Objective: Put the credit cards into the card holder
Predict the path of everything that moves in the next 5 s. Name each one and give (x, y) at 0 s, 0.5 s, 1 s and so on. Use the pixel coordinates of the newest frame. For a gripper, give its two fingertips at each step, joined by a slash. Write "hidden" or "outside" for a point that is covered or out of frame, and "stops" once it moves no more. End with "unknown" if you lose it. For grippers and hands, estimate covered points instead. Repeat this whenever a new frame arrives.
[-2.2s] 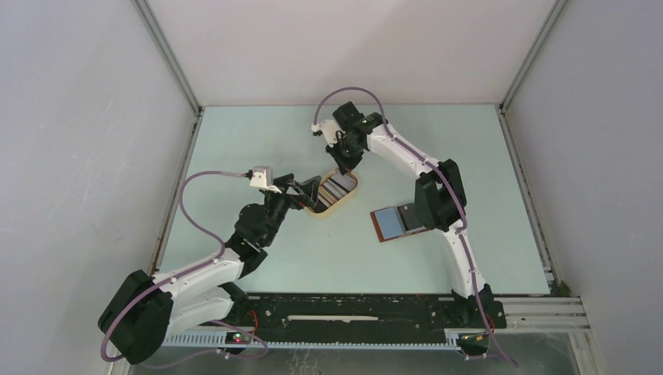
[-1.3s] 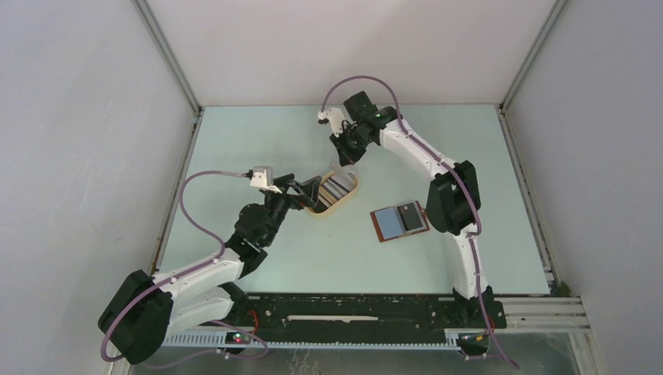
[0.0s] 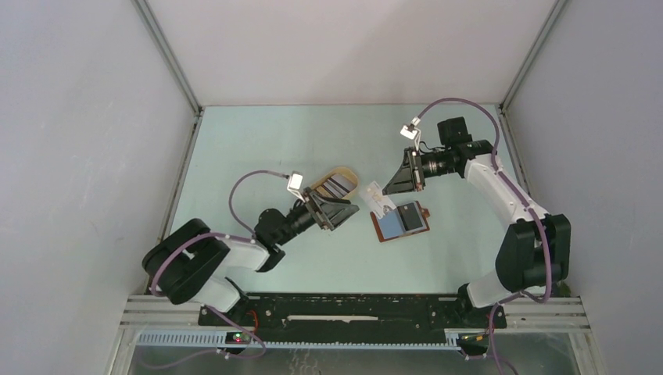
white credit card: (378, 200) (377, 201) (377, 203) (378, 205) (387, 208) (401, 213) stops
robot's left gripper: (350, 201)/(357, 206) (364, 194)/(366, 196) (369, 196)/(369, 196) (368, 196)/(369, 197) (350, 201)/(354, 204) (368, 210)/(372, 212) (385, 219)/(385, 219) (381, 223)/(381, 223) stops
robot's right gripper: (383, 191)/(383, 191) (382, 192)/(382, 192) (380, 196)/(381, 194) (377, 202)/(377, 202) (395, 209)/(395, 209) (408, 206)/(408, 206) (408, 215)/(408, 215) stops

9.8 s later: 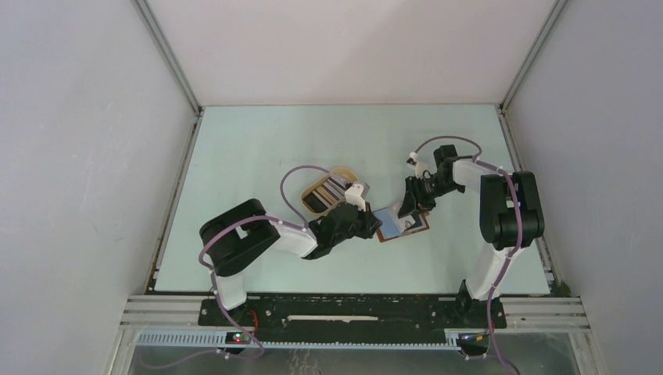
robot's right gripper: (399, 215)/(404, 216) (403, 215)/(406, 215) (405, 215)/(405, 215) (403, 216)/(403, 216) (399, 217)/(399, 217) (398, 218)/(400, 218) (395, 220)/(400, 218) (391, 224)/(399, 220) stops

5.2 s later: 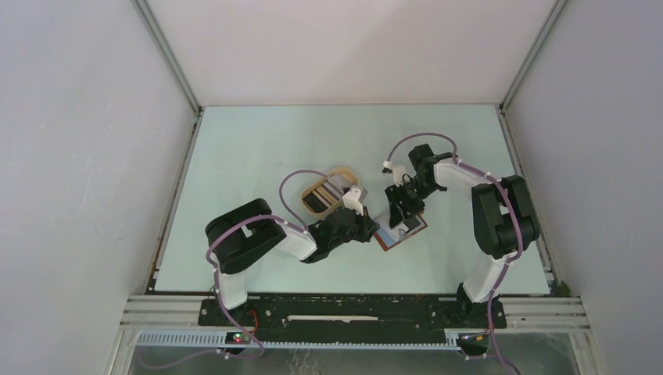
white credit card: (393, 225) (392, 226) (386, 231) (383, 234) stops
robot's left gripper: (378, 226)/(378, 226) (378, 225)/(378, 225) (377, 226)/(377, 226) (370, 222)/(370, 222) (356, 216)/(356, 217) (323, 196)/(342, 208) (332, 223)/(347, 230) (343, 233)/(351, 236) (345, 231)/(353, 234) (336, 220)/(349, 228) (331, 217)/(351, 230)
robot's right gripper: (391, 226)/(399, 222) (392, 226)/(399, 223) (390, 231)/(395, 228) (387, 233)/(394, 228) (391, 218)/(396, 210) (395, 207)/(396, 203) (395, 227)/(395, 227) (395, 231)/(395, 231) (390, 230)/(390, 230) (399, 213)/(402, 198) (404, 223)/(399, 196)

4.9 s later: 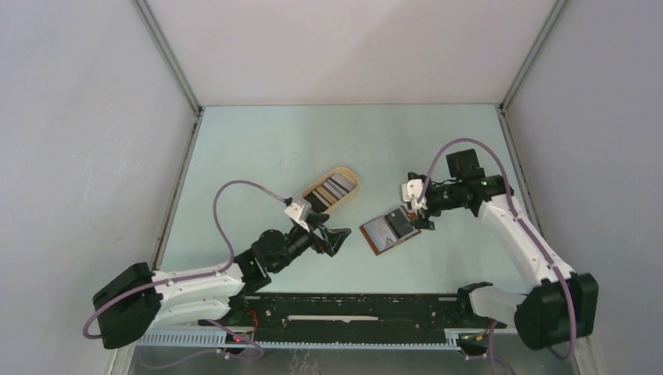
robot's left gripper: (330, 216)/(349, 229) (341, 219)/(359, 233) (342, 216)/(360, 231) (343, 216)/(360, 231) (343, 216)/(360, 230) (343, 215)/(360, 230) (343, 215)/(360, 230) (343, 215)/(360, 230) (344, 217)/(360, 229) (342, 224)/(355, 231) (349, 238)/(362, 238)
robot's right gripper: (404, 223)/(400, 194) (411, 224)/(406, 204) (416, 223)/(410, 207) (413, 225)/(408, 212) (411, 221)/(408, 214) (413, 216)/(412, 213) (412, 209)/(412, 207) (411, 212)/(411, 204) (406, 201)/(407, 189) (399, 209)/(402, 194) (411, 206)/(419, 196)

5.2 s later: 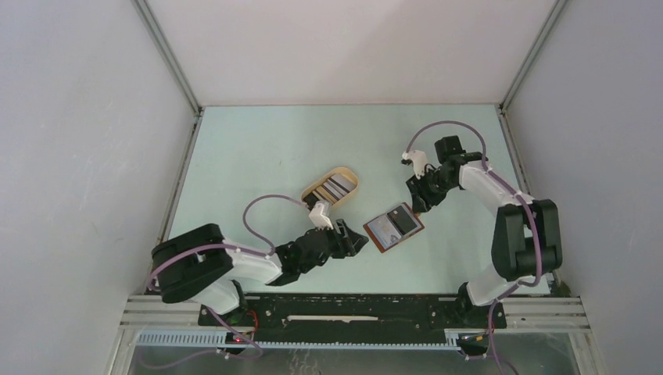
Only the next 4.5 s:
white credit card: (384, 231) (384, 231) (384, 231) (385, 230) (387, 227) (388, 223) (390, 221) (390, 220) (391, 219) hidden
robot's left gripper: (354, 239)/(367, 238) (359, 244)/(372, 239) (367, 242)/(378, 235) (371, 241)/(383, 231) (374, 237)/(385, 228) (375, 235)/(385, 228) (375, 231)/(385, 226) (375, 230)/(384, 226) (377, 226)/(386, 224) (382, 223)/(391, 221)
robot's right gripper: (414, 211)/(421, 205) (416, 217)/(422, 213) (414, 221)/(421, 218) stops

